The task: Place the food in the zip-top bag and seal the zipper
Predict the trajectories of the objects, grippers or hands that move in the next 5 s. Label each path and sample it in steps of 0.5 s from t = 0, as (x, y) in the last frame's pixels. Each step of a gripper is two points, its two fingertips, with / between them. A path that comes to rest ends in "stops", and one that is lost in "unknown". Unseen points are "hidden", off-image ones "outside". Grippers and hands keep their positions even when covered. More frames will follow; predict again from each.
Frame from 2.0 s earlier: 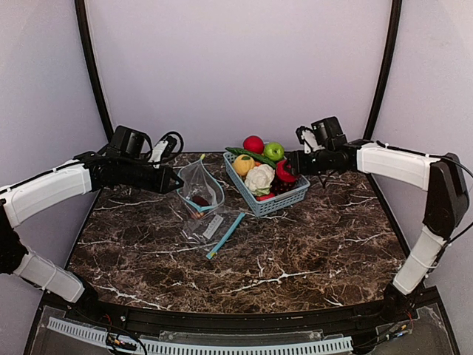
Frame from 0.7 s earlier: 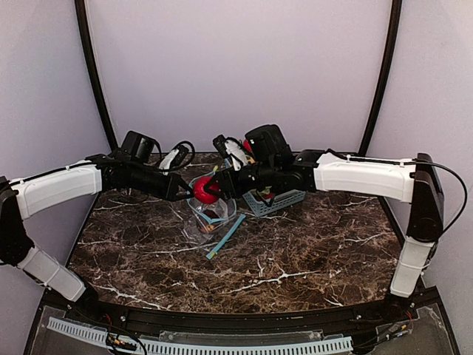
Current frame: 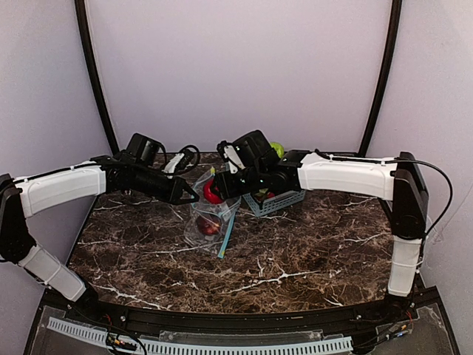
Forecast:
red-yellow apple: (214, 192) (209, 199) (205, 202) (202, 204) stops
bright red apple: hidden hidden hidden hidden hidden (286, 171) (286, 171) (286, 171) (286, 171) (275, 169) (248, 172)
robot's left gripper: (198, 199)/(198, 199) (200, 200)/(200, 200) (198, 200)/(198, 200) (194, 198)/(194, 198) stops
robot's right gripper: (212, 189)/(227, 185) (203, 197)/(219, 193) (199, 194)/(220, 189) (223, 165)/(246, 159) (269, 165)/(293, 161) (282, 174)/(303, 172) (279, 174)/(299, 171) (277, 173)/(296, 169) (279, 172)/(296, 169) (295, 162)/(313, 159) (244, 179)/(261, 168)

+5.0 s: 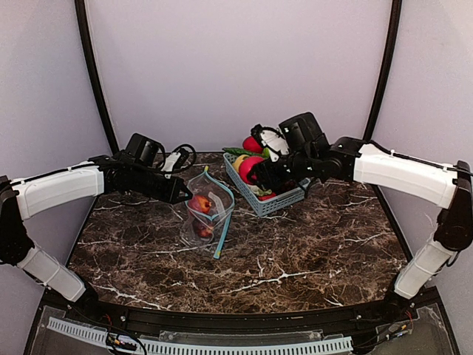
red-yellow apple: (198, 204) (198, 205) (196, 206) (192, 209) (190, 210) (191, 211) stops
bright red apple: (252, 170) (214, 187) (206, 192) (204, 192) (205, 198) (207, 201) (207, 201) (207, 202) (208, 202) (208, 202) (211, 204)
robot's right gripper: (249, 176)/(266, 167) (203, 201)/(218, 188) (200, 194)/(217, 183) (197, 198)/(214, 188) (194, 199)/(218, 186) (206, 180)/(233, 167) (259, 155)/(288, 148) (269, 155)/(294, 153) (267, 146)/(290, 146) (266, 150)/(285, 149) (268, 149)/(284, 149)

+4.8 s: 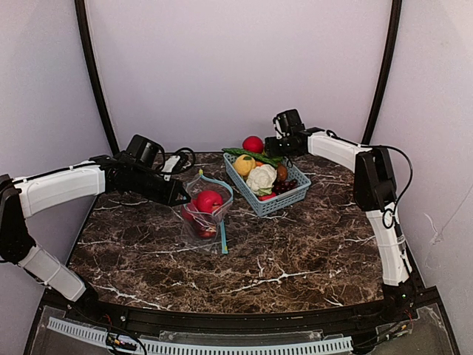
clear zip-top bag with fruit: (205, 209) (211, 216) (220, 227) (229, 238) (233, 239) stops
empty clear zip-top bag: (204, 231) (205, 237) (208, 246) (211, 254) (211, 254) (211, 254) (211, 253) (210, 253) (210, 253) (208, 252) (207, 250)
dark red apple: (206, 228) (207, 234) (211, 245) (216, 256) hidden hidden hidden hidden hidden hidden hidden
red-yellow apple: (191, 212) (199, 213) (210, 222) (220, 232) hidden hidden hidden hidden (228, 224) hidden hidden
bright red apple: (208, 202) (216, 209) (227, 222) (238, 235) (244, 238) (250, 241) hidden hidden hidden hidden (250, 245)
green apple: (274, 152) (285, 137) (282, 171) (277, 208) (290, 213) (311, 205) (315, 205) (315, 207) (315, 209) (303, 220) (286, 234)
robot's left gripper: (190, 200)/(190, 200) (197, 202)/(197, 202) (216, 219)/(216, 219) (219, 221)/(219, 221) (217, 222)/(229, 228) (240, 232)/(255, 243) (256, 266)/(268, 272) (245, 255)/(256, 261) (238, 251)/(243, 253) (236, 251)/(236, 251) (243, 245)/(243, 245)
robot's right gripper: (267, 149)/(284, 149) (277, 136)/(295, 135) (291, 140)/(309, 137) (274, 203)/(288, 195) (273, 215)/(290, 210) (304, 200)/(323, 199) (312, 202)/(330, 203) (313, 202)/(331, 203) (312, 204)/(330, 204) (308, 207)/(322, 205) (288, 233)/(298, 227)

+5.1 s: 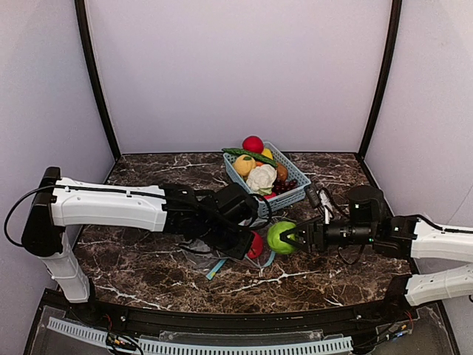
clear zip-top bag with fruit: (234, 242) (230, 243) (227, 245) (227, 247) (228, 247) (222, 250) (214, 255) (212, 256) (210, 256) (204, 258) (201, 260)
empty clear zip-top bag: (206, 250) (206, 250) (206, 250) (205, 253) (205, 253) (202, 255) (192, 260) (191, 261) (190, 261) (187, 259) (186, 258)
dark red apple: hidden hidden (212, 254) (211, 257) (212, 257) (207, 254) (205, 263) (205, 264) (204, 265) (194, 264) (189, 264)
red-yellow apple: hidden hidden (219, 243) (219, 245) (219, 245) (211, 247) (201, 253) (200, 255) (200, 255) (195, 253) (194, 254)
bright red apple: (250, 245) (244, 246) (239, 246) (240, 249) (241, 250) (229, 251) (217, 253) (214, 253) (213, 255) stops
green apple: (282, 237) (273, 240) (265, 241) (265, 234) (256, 239) (243, 245) (233, 246) (232, 249) (239, 251) (242, 259) (256, 270)
robot's left gripper: (245, 247)/(245, 247) (250, 236)/(250, 236) (245, 238)/(245, 238) (241, 240)/(241, 240) (243, 242)/(243, 242) (242, 243)/(242, 243) (246, 242)/(246, 242) (242, 242)/(242, 242) (239, 242)/(239, 242) (235, 244)/(235, 244) (228, 254)/(228, 254)
robot's right gripper: (282, 236)/(292, 230) (267, 237)/(276, 231) (261, 239)/(275, 235) (266, 225)/(277, 221) (255, 236)/(265, 233) (241, 242)/(250, 240) (232, 240)/(241, 240) (230, 244)/(238, 245) (236, 244)/(249, 243) (238, 250)/(249, 248) (245, 254)/(263, 250)

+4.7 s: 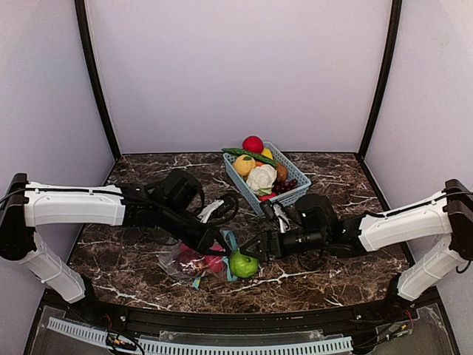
clear zip-top bag with fruit: (201, 259) (202, 261) (202, 261) (202, 259) (219, 251) (255, 239) (266, 262) (266, 261) (259, 254) (250, 246) (239, 239)
dark red apple: (191, 263) (188, 264) (188, 264) (189, 264) (207, 258) (242, 250) (253, 262) (253, 261) hidden hidden hidden
red-yellow apple: (193, 253) (194, 254) (195, 255) (195, 253) (214, 246) (252, 235) (273, 247) (273, 247) (262, 241) (249, 233) (237, 224)
bright red apple: (213, 258) (213, 259) (213, 259) (212, 256) (231, 249) (269, 239) (274, 266) (274, 266) hidden hidden (245, 237)
green apple: (243, 263) (267, 277) (278, 281) (280, 278) (292, 266) (308, 237) (312, 229) (274, 255) (260, 257) (253, 252) (250, 245)
robot's left gripper: (229, 253)/(229, 253) (226, 257)/(226, 257) (224, 255)/(224, 255) (224, 253)/(224, 253) (225, 252)/(225, 252) (267, 224)/(267, 224) (241, 261)/(241, 261) (242, 257)/(242, 257) (240, 254)/(240, 254) (235, 253)/(235, 253) (234, 255)/(234, 255)
robot's right gripper: (241, 251)/(256, 249) (248, 259)/(270, 254) (255, 271)/(280, 262) (268, 281)/(293, 271) (271, 278)/(291, 270) (302, 231)/(322, 230) (301, 226)/(319, 223) (263, 260)/(276, 247) (237, 255)/(257, 244) (240, 254)/(263, 245) (240, 247)/(262, 240)

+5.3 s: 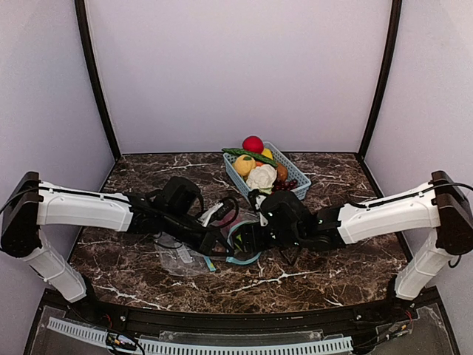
green apple: (247, 240) (247, 245) (246, 246) (244, 248) (241, 250) (246, 253) (246, 255) (246, 255) (246, 255) (244, 253) (241, 248)
robot's left gripper: (233, 254)/(233, 254) (212, 236)/(226, 240) (202, 234)/(220, 232) (207, 245)/(219, 243) (198, 238)/(215, 239) (195, 230)/(215, 238) (206, 247)/(227, 264) (214, 255)/(231, 270) (212, 259)/(229, 274) (211, 256)/(228, 273) (210, 248)/(224, 263)
robot's right gripper: (234, 237)/(255, 232) (233, 241)/(254, 237) (233, 245)/(253, 242) (227, 248)/(247, 246) (227, 247)/(251, 246) (238, 243)/(265, 242) (260, 244)/(282, 244) (258, 241)/(272, 242) (256, 241)/(263, 241) (258, 237)/(258, 237) (257, 230)/(257, 230)

